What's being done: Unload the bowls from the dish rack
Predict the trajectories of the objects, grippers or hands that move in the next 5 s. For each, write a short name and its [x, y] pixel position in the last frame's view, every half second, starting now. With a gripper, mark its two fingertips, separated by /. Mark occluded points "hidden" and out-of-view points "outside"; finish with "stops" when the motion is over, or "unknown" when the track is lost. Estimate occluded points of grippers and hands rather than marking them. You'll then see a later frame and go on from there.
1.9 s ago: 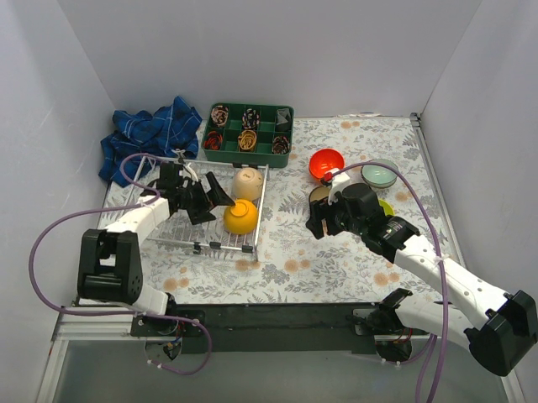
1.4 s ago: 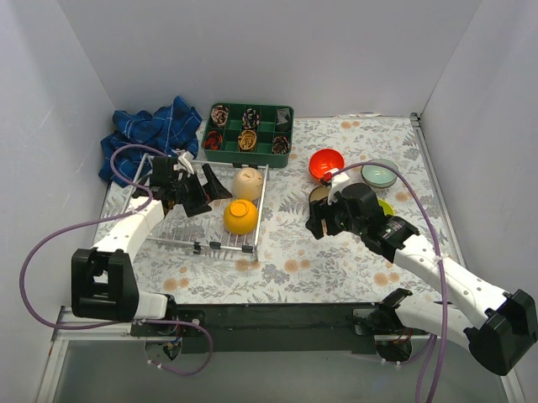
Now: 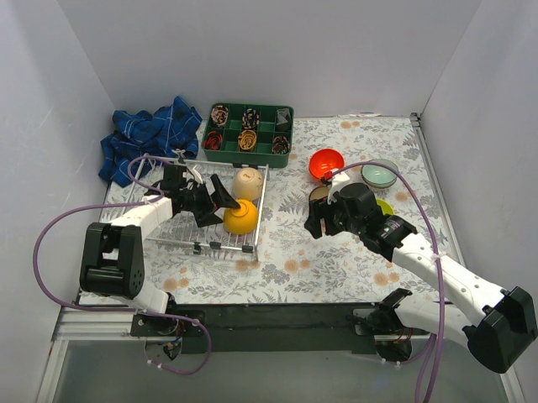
orange-yellow bowl: [240, 217] [241, 215] [237, 211] [230, 202] [241, 189] [275, 196] [293, 207] [302, 212] [314, 219] [332, 222] [311, 226]
robot's left gripper: [222, 221]/[239, 206] [224, 221]/[239, 207] [222, 215]/[235, 204] [214, 204]/[228, 196] [223, 185]/[241, 189] [260, 186]/[274, 204] [279, 195]/[289, 218] [288, 198]/[295, 222] [290, 205]/[297, 232] [243, 174]/[270, 192] [215, 180]/[243, 177]
robot's right gripper: [305, 224]/[324, 216] [305, 226]/[324, 218] [305, 226]/[324, 217] [302, 227]/[320, 218] [291, 218]/[307, 207] [292, 199]/[307, 187] [302, 192]/[312, 182] [298, 205]/[303, 197] [297, 220]/[297, 220] [315, 224]/[316, 223] [292, 233]/[292, 232]

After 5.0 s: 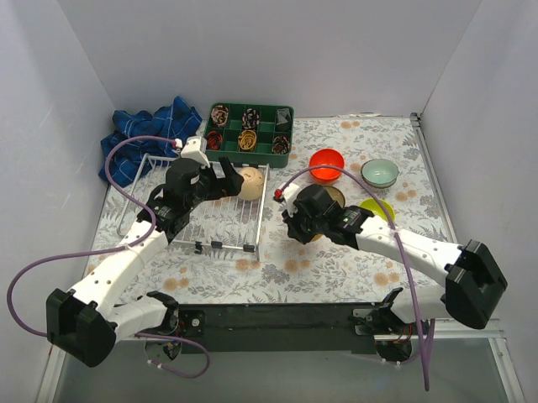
beige bowl: [248, 183] [248, 183] [248, 183] [248, 183] [248, 183] [248, 183] [248, 183] [249, 182] [248, 183] [250, 189] [262, 196]
robot's left gripper: [215, 181]/[243, 178] [219, 190]/[246, 185] [224, 193]/[246, 180] [231, 193]/[250, 178] [233, 200]/[251, 184] [233, 198]/[246, 179] [234, 195]/[246, 175] [236, 192]/[246, 171] [236, 191]/[244, 175] [219, 187]/[233, 176] [219, 171]/[239, 178]
robot's right gripper: [290, 232]/[291, 232] [289, 234]/[290, 233] [283, 237]/[300, 224] [286, 231]/[310, 216] [288, 232]/[311, 217] [286, 240]/[308, 223] [286, 240]/[308, 223] [286, 240]/[308, 223] [286, 243]/[307, 226] [288, 243]/[309, 226] [291, 223]/[311, 207]

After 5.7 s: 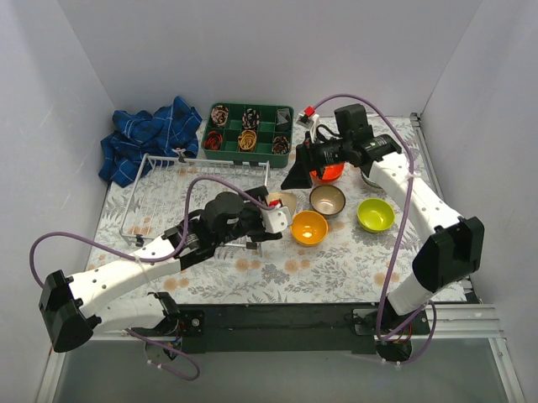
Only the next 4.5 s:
beige bowl: [280, 207] [284, 206] [302, 204] [330, 191] [328, 196] stops
robot's left gripper: [267, 194]/[276, 218] [274, 194]/[280, 219] [263, 188]/[279, 218] [225, 180]/[255, 189] [219, 186]/[250, 186] [218, 188]/[249, 188] [211, 181]/[241, 177] [172, 172]/[200, 159] [119, 200]/[152, 188] [119, 224]/[150, 212]
robot's right gripper: [281, 186]/[288, 173] [281, 210]/[281, 207] [289, 209]/[289, 209] [312, 195]/[313, 194] [315, 199]/[318, 198] [310, 197]/[324, 193] [307, 189]/[326, 186] [373, 165]/[409, 169] [412, 202]/[450, 208] [412, 216]/[450, 221]

